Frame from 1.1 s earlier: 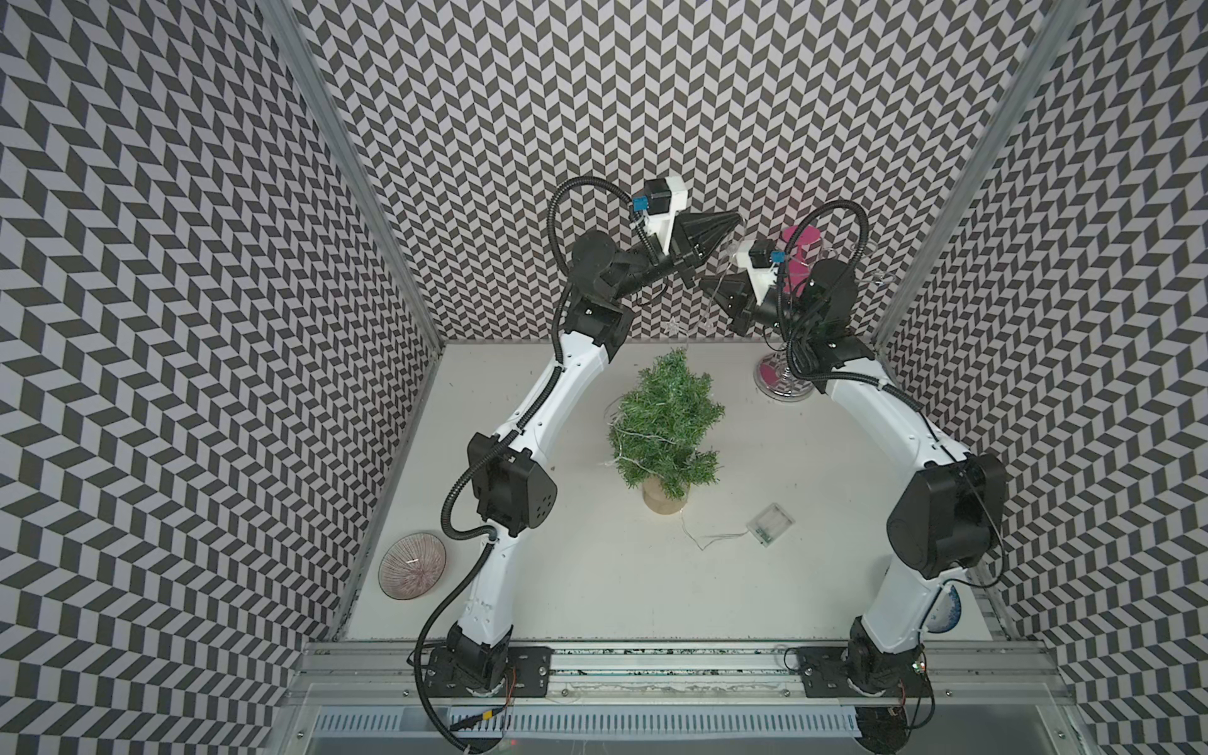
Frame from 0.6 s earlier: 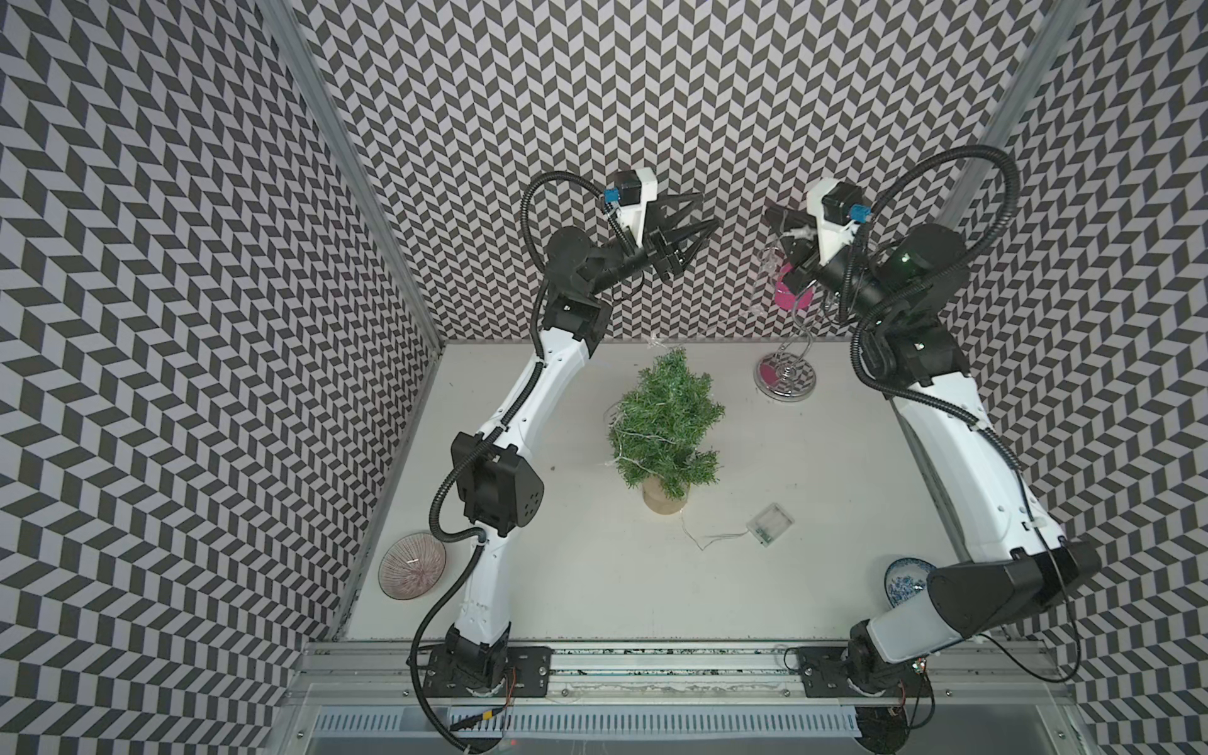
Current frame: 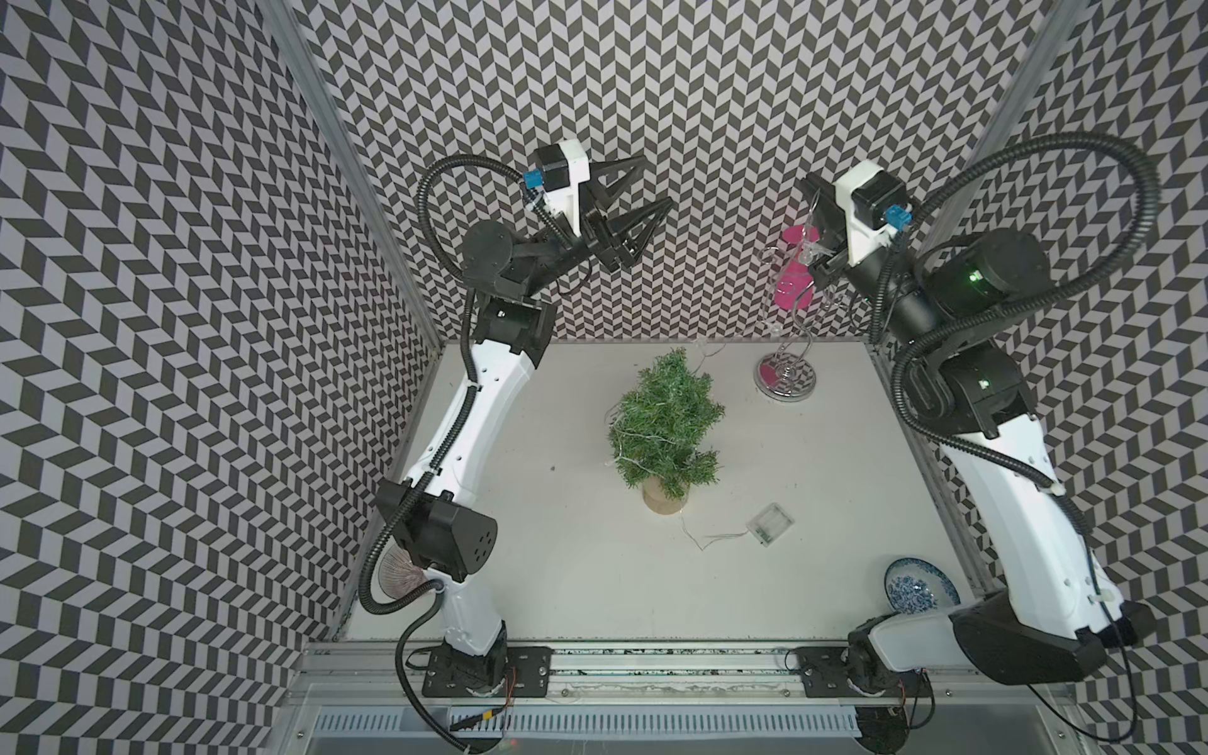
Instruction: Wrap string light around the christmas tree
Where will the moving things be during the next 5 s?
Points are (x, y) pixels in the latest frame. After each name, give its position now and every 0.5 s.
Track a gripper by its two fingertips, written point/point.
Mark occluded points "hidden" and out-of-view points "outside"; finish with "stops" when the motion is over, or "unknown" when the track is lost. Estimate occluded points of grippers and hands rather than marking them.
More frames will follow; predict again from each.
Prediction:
string light: (695, 402) (700, 405) (697, 415) (695, 413) (690, 416) (686, 419) (676, 422) (672, 420) (679, 428) stops
robot's left gripper: (643, 161)/(667, 199) (646, 213)/(670, 255) (706, 295)/(722, 345) (740, 321)/(755, 361) (739, 339)/(740, 339) (700, 359)/(700, 359) (667, 363)/(667, 363) (660, 379)/(660, 380) (682, 404)/(682, 404) (666, 387)/(666, 388) (641, 344)/(642, 345)
robot's right gripper: (806, 179)/(807, 178) (818, 209)/(818, 208) (766, 250)/(766, 249) (764, 250)/(765, 250) (764, 253)/(764, 253) (742, 273)/(742, 273) (721, 286)/(722, 286) (703, 305)/(703, 305) (722, 312)/(722, 312) (721, 314)/(722, 314) (706, 317)/(707, 316)

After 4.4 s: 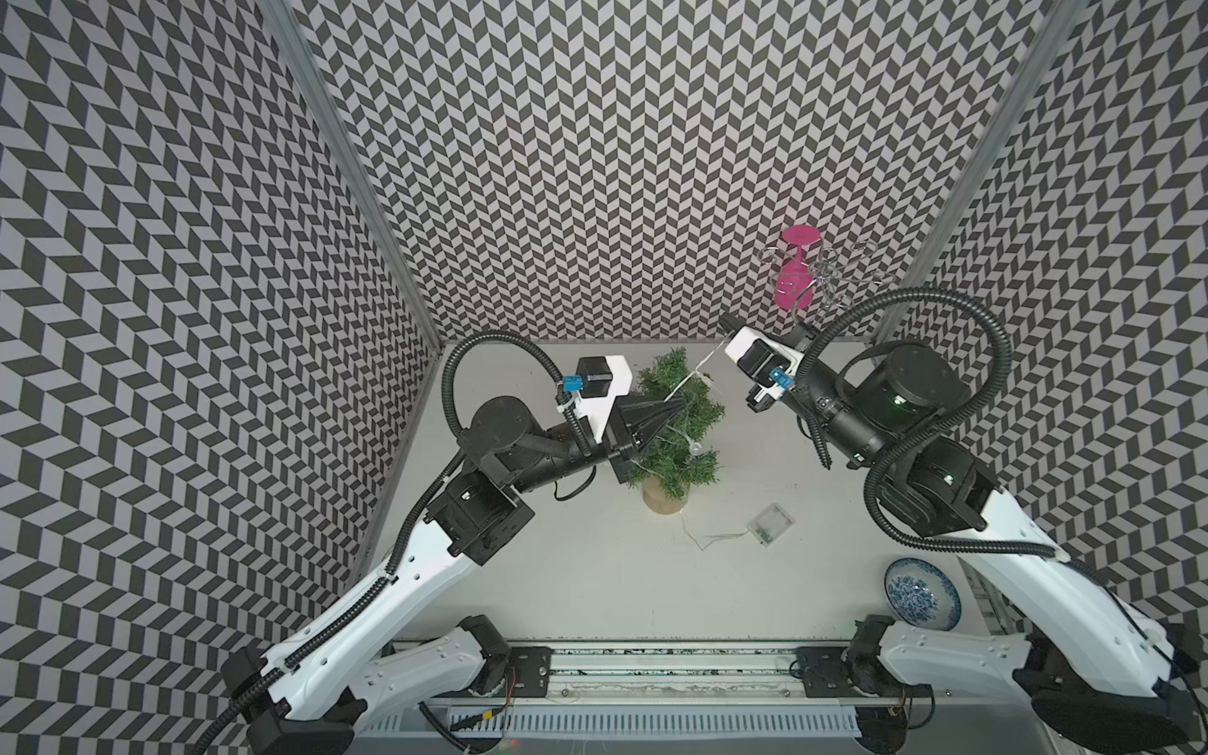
robot's left gripper: (681, 400)/(681, 401) (638, 344)/(638, 344) (647, 352)/(647, 352) (644, 348)/(650, 357) (644, 346)/(651, 359) (643, 346)/(651, 358) (639, 343)/(647, 356) (604, 324)/(618, 341) (534, 325)/(571, 345) (488, 421)/(531, 416) (473, 445)/(521, 440)
robot's right gripper: (726, 314)/(727, 314) (706, 316)/(707, 316) (712, 324)/(712, 323) (720, 334)/(720, 333) (707, 355)/(710, 351) (700, 372)/(707, 361) (695, 384)/(708, 364) (710, 377)/(731, 348) (778, 345)/(832, 315) (799, 425)/(848, 426) (811, 439)/(860, 446)

